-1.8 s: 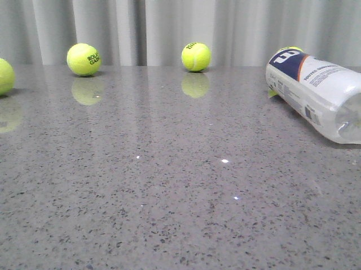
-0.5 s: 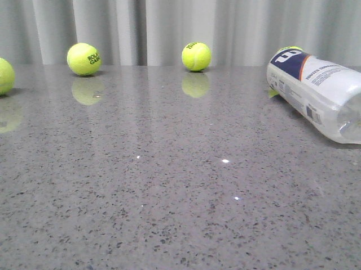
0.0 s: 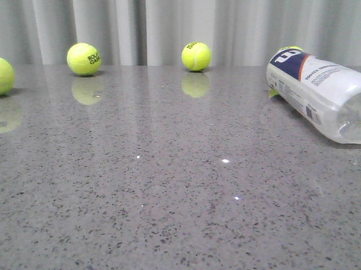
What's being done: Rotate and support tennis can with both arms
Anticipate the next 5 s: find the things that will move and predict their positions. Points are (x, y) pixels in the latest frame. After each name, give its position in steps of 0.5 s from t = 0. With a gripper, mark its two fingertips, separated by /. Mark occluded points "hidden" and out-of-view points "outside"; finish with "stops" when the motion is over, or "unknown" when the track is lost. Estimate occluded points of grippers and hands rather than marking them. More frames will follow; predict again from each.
Wilson tennis ball can: (319, 94) (319, 94) (319, 94) (318, 94) (312, 68) (283, 39) (225, 65) (202, 82) (204, 88) (206, 91) (206, 92)
robot's right gripper: outside outside (327, 67)/outside (296, 110)/(337, 112) (299, 105)/(334, 107) (249, 37)/(267, 26) (198, 102)/(197, 80) (196, 122)/(194, 101) (198, 127)/(196, 106) (202, 133)/(198, 108) (202, 133)/(199, 109)

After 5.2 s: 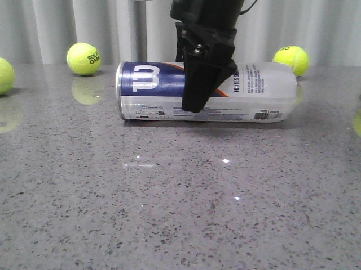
robot's right gripper: (203, 131)/(199, 107) (203, 119)/(200, 95) (201, 115)/(198, 90) (227, 33)/(247, 16) outside outside outside outside outside stops

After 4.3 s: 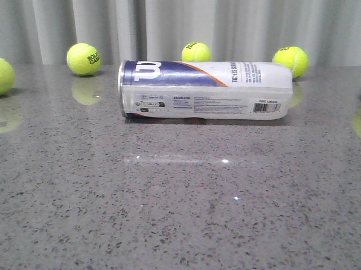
Wilson tennis ball can: (205, 89) (205, 89) (205, 89) (205, 89) (205, 89) (205, 89) (205, 87) (206, 82) (206, 77) (176, 28) (53, 19)
robot's left gripper: outside outside outside outside outside (28, 60)/(53, 25) (94, 84)/(108, 52) (145, 101)/(159, 69) (164, 82)/(165, 80) outside outside

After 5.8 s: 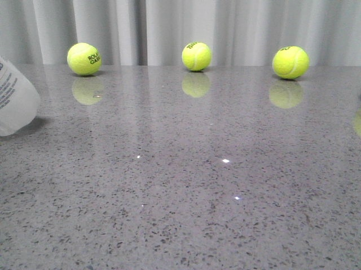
Wilson tennis ball can: (8, 93) (5, 94) (2, 94) (2, 86) (2, 90) stops
robot's left gripper: outside outside outside/(3, 2) outside outside outside outside outside outside outside outside

